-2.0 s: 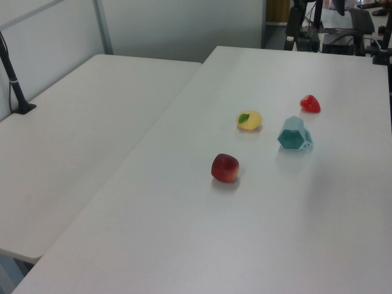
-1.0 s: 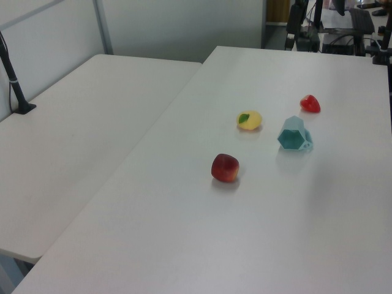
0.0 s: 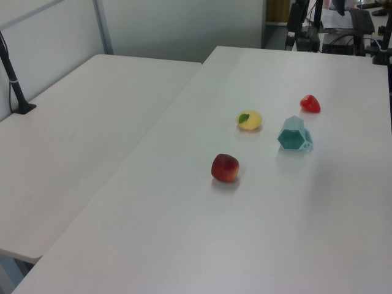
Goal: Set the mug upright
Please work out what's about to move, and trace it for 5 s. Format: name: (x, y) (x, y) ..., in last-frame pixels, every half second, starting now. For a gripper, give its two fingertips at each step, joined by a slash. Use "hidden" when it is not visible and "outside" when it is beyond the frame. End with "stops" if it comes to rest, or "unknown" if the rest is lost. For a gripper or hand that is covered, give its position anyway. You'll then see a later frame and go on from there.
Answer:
gripper: (295, 38)/(288, 46) (295, 37)/(289, 45) (294, 38)/(289, 46) (293, 40)/(289, 48) (292, 43)/(289, 52) (294, 48)/(293, 61) (297, 65)/(298, 82) (297, 88)/(295, 109) (299, 102)/(297, 126) (293, 115)/(290, 140) (294, 113)/(292, 137)

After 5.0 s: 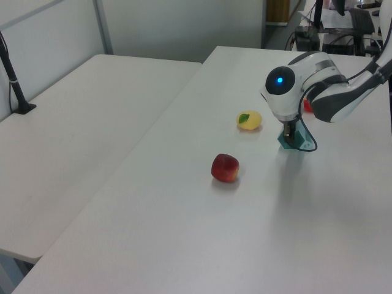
light blue hexagonal mug: (295, 134) (295, 131) (295, 127) (290, 118) (293, 101) (281, 100) (271, 118) (268, 127) (269, 131) stops
gripper: (294, 113)/(292, 137) (297, 116)/(296, 127) (297, 119)/(297, 122) (292, 113)/(292, 115) (293, 102)/(293, 104) (281, 101)/(280, 102) (268, 119)/(268, 120) (266, 128)/(266, 129) (265, 125)/(264, 133) (262, 97)/(260, 107) (289, 45)/(282, 50)

